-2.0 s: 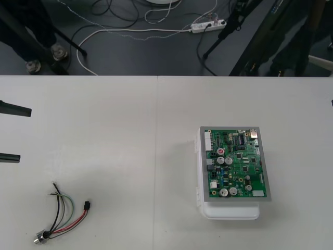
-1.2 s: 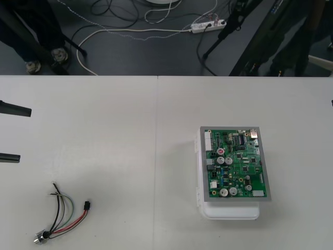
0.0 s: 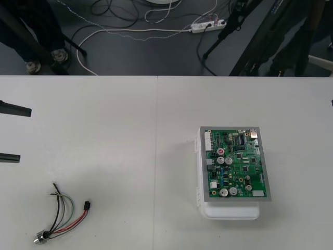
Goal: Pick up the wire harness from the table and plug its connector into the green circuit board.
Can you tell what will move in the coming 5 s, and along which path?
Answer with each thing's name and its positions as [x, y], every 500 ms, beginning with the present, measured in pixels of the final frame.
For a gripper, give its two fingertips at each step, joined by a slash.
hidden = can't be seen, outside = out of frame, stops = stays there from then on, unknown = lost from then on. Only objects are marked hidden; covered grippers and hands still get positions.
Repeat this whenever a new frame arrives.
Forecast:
robot's left gripper: [16, 158]/[28, 117] [18, 160]/[29, 120] [20, 168]/[32, 128] [4, 196]/[19, 156] outside/[1, 188] outside outside [6, 241]/outside [13, 246]/[1, 214] outside/[7, 223] outside/[16, 224]
robot's right gripper: outside/[331, 105] outside/[331, 105] outside/[331, 105] [325, 163]/[319, 124] [325, 157]/[319, 115] [323, 153]/[317, 109] [314, 161]/[309, 118] [304, 166]/[298, 126] [305, 165]/[298, 124] [293, 162]/[286, 121] [283, 172]/[272, 128]

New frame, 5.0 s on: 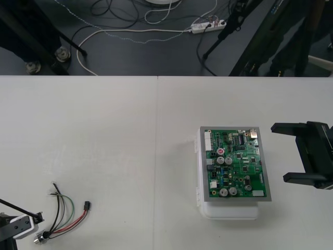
robot's left gripper: outside/[16, 224] outside/[24, 228] outside/[28, 231] outside/[31, 226] outside/[33, 224] outside/[33, 226] outside/[32, 227] outside/[35, 228] [40, 249]/[37, 238] [40, 249]/[37, 239] [41, 244]/[38, 234]
robot's right gripper: [283, 172]/[272, 128] [287, 180]/[272, 135] [288, 177]/[277, 132] [289, 176]/[280, 131] [289, 175]/[282, 129] [291, 174]/[285, 129] [291, 174]/[286, 128] [291, 173]/[287, 127] [293, 172]/[288, 126] [294, 171]/[290, 124] [295, 170]/[289, 124]

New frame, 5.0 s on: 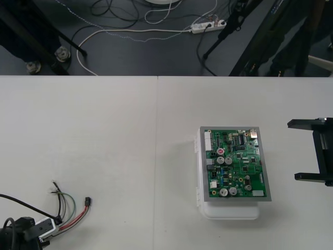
wire harness: [62, 215] [49, 201] [35, 186] [15, 173] [6, 155] [13, 124] [30, 97] [58, 108] [86, 119] [111, 131] [124, 143]
robot's left gripper: [41, 244]/[38, 234] [32, 228]/[28, 219] [15, 213]/[10, 204] outside outside outside [15, 131]/[15, 118] [46, 133]/[49, 120] [68, 147]/[74, 133] [82, 173]/[91, 158] [89, 191]/[100, 174]

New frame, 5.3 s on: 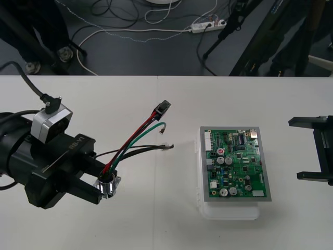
wire harness: [132, 151] [150, 164] [161, 175] [165, 182] [168, 189] [167, 187] [167, 186] [167, 186] stops
robot's left gripper: [98, 199]/[110, 183] [110, 222]/[125, 209] [117, 224]/[133, 212] [120, 241]/[137, 230] [118, 242]/[136, 231] [118, 241]/[136, 230] [117, 241]/[136, 230] stops
robot's right gripper: [298, 169]/[290, 123] [297, 170]/[289, 123] [297, 172]/[286, 125] [297, 173]/[284, 126] [294, 176]/[275, 128] [286, 169]/[264, 122] [273, 164]/[248, 116] [254, 162]/[227, 115] [241, 165]/[212, 116] [236, 173]/[202, 117] [239, 174]/[203, 114]

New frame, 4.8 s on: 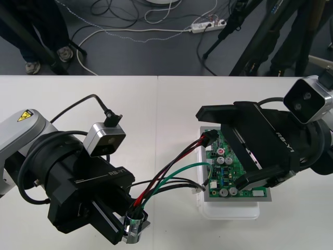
wire harness: [166, 184] [166, 183] [166, 183] [166, 183] [166, 183] [166, 184] [168, 184] [170, 183] [172, 182] [175, 172] [193, 164]
robot's left gripper: [117, 239]/[135, 228] [116, 239]/[135, 228] [116, 239]/[135, 228] [116, 239]/[135, 228] [116, 238]/[135, 228] [116, 238]/[135, 228] [116, 238]/[135, 228] [102, 245]/[143, 222] [92, 249]/[149, 219] [93, 234]/[145, 201] [90, 192]/[131, 165]
robot's right gripper: [237, 176]/[201, 115] [237, 169]/[199, 113] [240, 172]/[195, 119] [243, 176]/[194, 122] [244, 176]/[194, 121] [231, 161]/[203, 131] [219, 148]/[214, 142] [221, 147]/[216, 141] [222, 147]/[216, 141] [229, 142]/[223, 137] [252, 148]/[246, 142]

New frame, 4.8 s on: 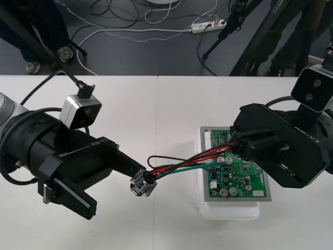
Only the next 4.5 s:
wire harness: [182, 168] [209, 159] [224, 144] [215, 130] [206, 132] [204, 136] [204, 141] [204, 145] stops
robot's left gripper: [91, 213]/[137, 180] [76, 167]/[113, 144] [54, 165]/[87, 134] [48, 171]/[78, 129] [57, 158]/[78, 107] [80, 149]/[98, 102] [103, 142]/[115, 96] [137, 140]/[146, 96] [165, 144]/[170, 99] [185, 153]/[190, 106]
robot's right gripper: [242, 147]/[236, 142] [264, 141]/[258, 136] [268, 128]/[263, 123] [244, 116]/[242, 112] [225, 117]/[225, 112] [221, 124]/[221, 119] [221, 128]/[221, 123] [220, 134]/[220, 129] stops

